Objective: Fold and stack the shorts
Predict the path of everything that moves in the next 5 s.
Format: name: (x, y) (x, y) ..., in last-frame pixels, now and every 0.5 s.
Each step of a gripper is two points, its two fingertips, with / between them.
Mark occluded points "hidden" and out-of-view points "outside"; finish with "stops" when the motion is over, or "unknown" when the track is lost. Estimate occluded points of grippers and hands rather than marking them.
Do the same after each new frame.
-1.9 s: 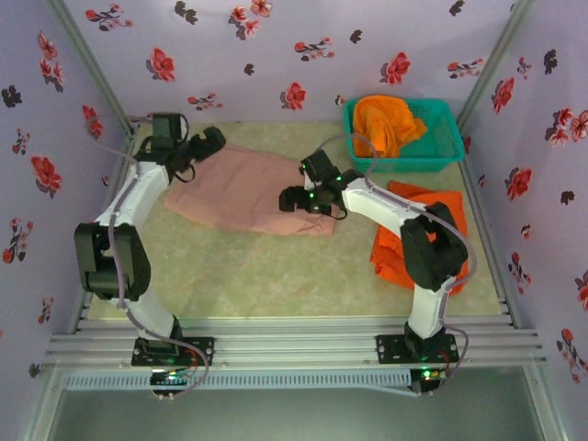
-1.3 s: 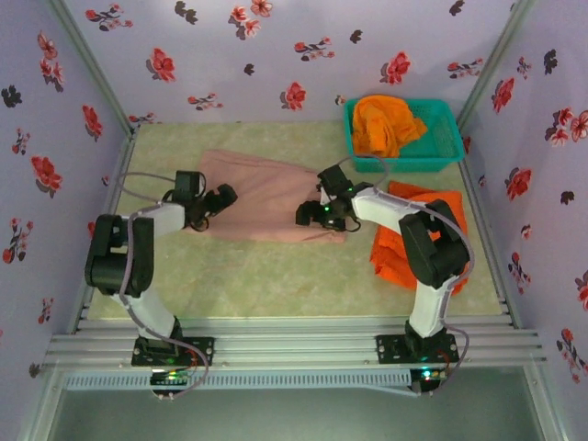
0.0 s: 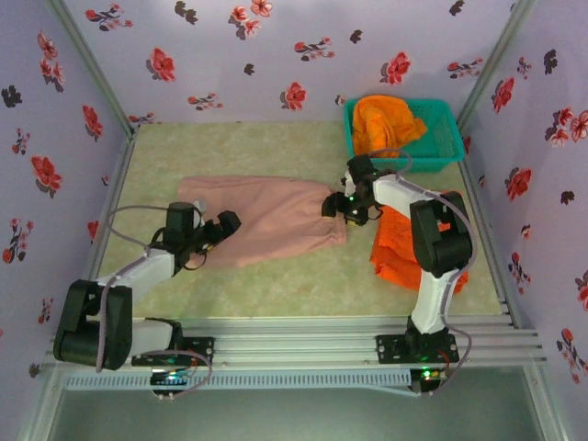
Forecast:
pink shorts: (259, 219) (256, 219) (275, 221) (304, 218) (295, 219) (289, 224) stops
robot's left gripper: (218, 236)/(238, 221) (214, 232)/(234, 218) (197, 217)/(220, 205) (199, 218)/(221, 206) (201, 229)/(223, 217) (198, 234)/(218, 219) (207, 207)/(225, 193) (243, 213)/(260, 202) (252, 212)/(261, 206) (260, 205)/(260, 205) (246, 189)/(246, 189)
robot's right gripper: (325, 216)/(344, 222) (332, 220)/(333, 221) (358, 202)/(360, 202) (374, 169)/(375, 168) (308, 178)/(309, 178) (253, 225)/(268, 216) (264, 193)/(293, 193) (293, 218)/(321, 225) (301, 218)/(328, 226) (302, 221)/(330, 229) (307, 224)/(334, 232)

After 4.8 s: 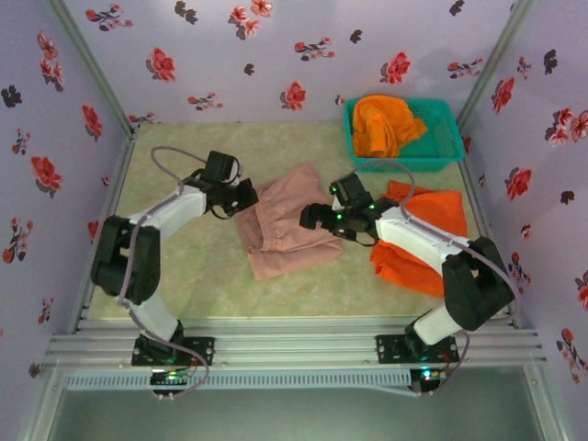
pink shorts: (290, 225) (279, 226) (268, 226) (256, 227) stops
robot's left gripper: (256, 200)/(256, 200) (229, 205)/(229, 205) (211, 216)/(217, 212) (213, 186)/(234, 175) (239, 232)/(258, 219) (234, 244)/(255, 234) (232, 234)/(252, 223) (237, 221)/(258, 209) (237, 237)/(258, 227) stops
robot's right gripper: (305, 222)/(333, 230) (308, 225)/(335, 234) (307, 228)/(334, 236) (280, 183)/(307, 191) (250, 165)/(273, 178) (252, 173)/(274, 186) (259, 169)/(283, 178) (300, 186)/(329, 188) (295, 216)/(316, 222) (284, 216)/(300, 223) (281, 219)/(286, 221)

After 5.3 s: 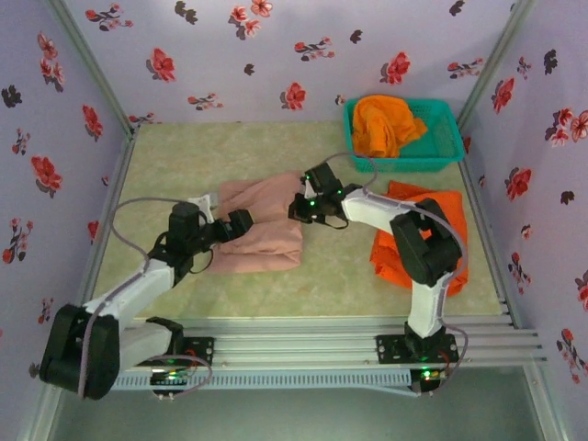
pink shorts: (259, 225) (331, 224) (376, 222) (405, 224) (413, 230) (418, 233) stops
orange shorts with white drawstring: (385, 125) (385, 125) (385, 125) (385, 125) (385, 125) (385, 125) (385, 126) (384, 123) (378, 99) (311, 142) (244, 191)
robot's left gripper: (230, 224)/(251, 215) (224, 217)/(246, 209) (225, 218)/(246, 209) (226, 218)/(247, 210) (226, 219)/(247, 210) (225, 218)/(246, 209) (224, 220)/(245, 211) (223, 219)/(244, 210) (221, 219)/(242, 210) (217, 217)/(239, 209) (201, 214)/(225, 205)
robot's right gripper: (291, 215)/(291, 216) (353, 202)/(354, 202) (399, 199)/(400, 199) (428, 197)/(429, 197) (455, 216)/(467, 213) (413, 172)/(449, 180) (370, 133)/(399, 137) (380, 143)/(382, 143) (382, 101)/(384, 102) (269, 104)/(271, 103) (268, 204)/(294, 188)

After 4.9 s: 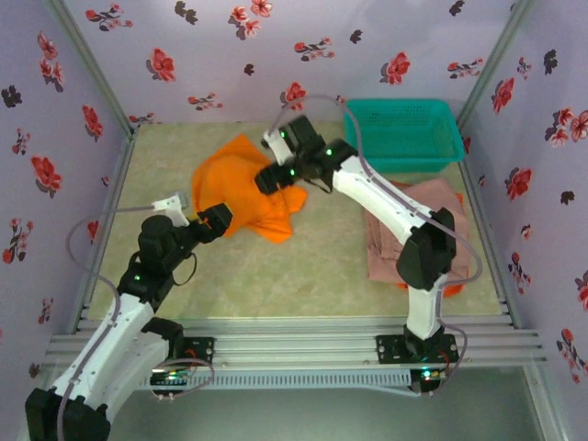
orange shorts with white drawstring: (244, 191) (242, 191) (242, 191) (242, 190) (236, 181) (217, 170) (221, 180) (239, 200) (239, 200) (238, 198) (233, 195)
robot's left gripper: (204, 213)/(227, 204) (206, 210)/(231, 201) (205, 246)/(221, 231) (217, 234)/(223, 228) (208, 169)/(208, 169) (190, 125)/(190, 125) (226, 115)/(226, 115) (278, 148)/(278, 148) (269, 144)/(269, 144) (264, 144)/(264, 144) (257, 143)/(257, 143)
robot's right gripper: (260, 182)/(282, 169) (286, 216)/(313, 210) (271, 219)/(298, 214) (275, 219)/(302, 213) (262, 223)/(290, 208) (237, 218)/(265, 201) (222, 218)/(252, 206) (268, 222)/(295, 221) (268, 216)/(289, 224) (264, 209)/(278, 217) (265, 203)/(266, 204)

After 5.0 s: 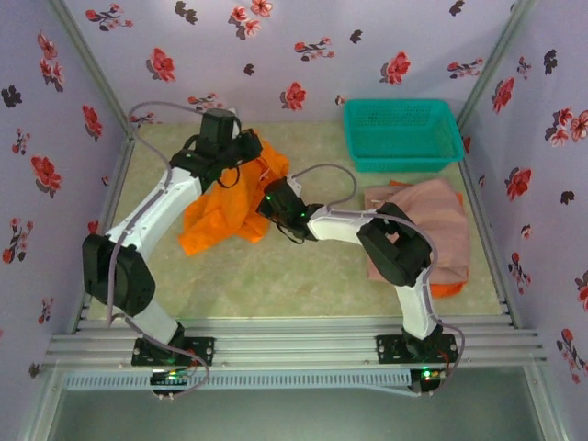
orange shorts with white drawstring: (233, 195) (214, 179) (155, 147) (151, 152) (232, 213) (258, 234) (264, 237) (264, 237) (255, 227) (242, 210) (250, 218)
robot's left gripper: (256, 143)/(256, 143) (218, 125)/(218, 125) (103, 60)/(103, 60) (185, 31)/(185, 31) (311, 148)/(313, 149) (261, 111)/(287, 111) (209, 214)/(231, 204) (218, 224)/(231, 216) (225, 202)/(225, 202) (197, 104)/(201, 103) (182, 123)/(209, 110)
robot's right gripper: (265, 203)/(266, 204) (255, 191)/(256, 191) (141, 166)/(142, 166) (205, 176)/(206, 176) (317, 242)/(318, 242) (352, 262)/(363, 267) (331, 230)/(363, 237) (322, 222)/(355, 227) (322, 223)/(355, 227) (315, 229)/(347, 232) (292, 179)/(324, 184)

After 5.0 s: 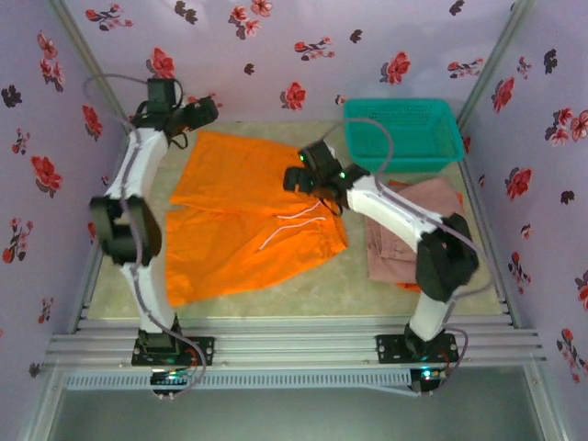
orange shorts with white drawstring: (250, 218) (250, 218) (252, 212) (254, 204) (254, 199) (254, 199) (254, 199) (254, 199) (255, 196) stops
robot's left gripper: (183, 123)/(210, 110) (187, 218)/(211, 200) (193, 251)/(215, 232) (192, 234)/(214, 216) (174, 210)/(196, 189) (165, 271)/(181, 244) (172, 282)/(183, 263) (175, 278)/(177, 274) (176, 247)/(176, 247) (179, 244)/(179, 244) (181, 241)/(181, 241)
robot's right gripper: (293, 181)/(324, 186) (279, 161)/(306, 168) (289, 160)/(313, 169) (295, 150)/(319, 160) (293, 144)/(317, 154) (268, 108)/(300, 113) (316, 179)/(344, 186) (333, 203)/(359, 214) (331, 228)/(350, 242) (324, 225)/(337, 237) (328, 228)/(329, 229)

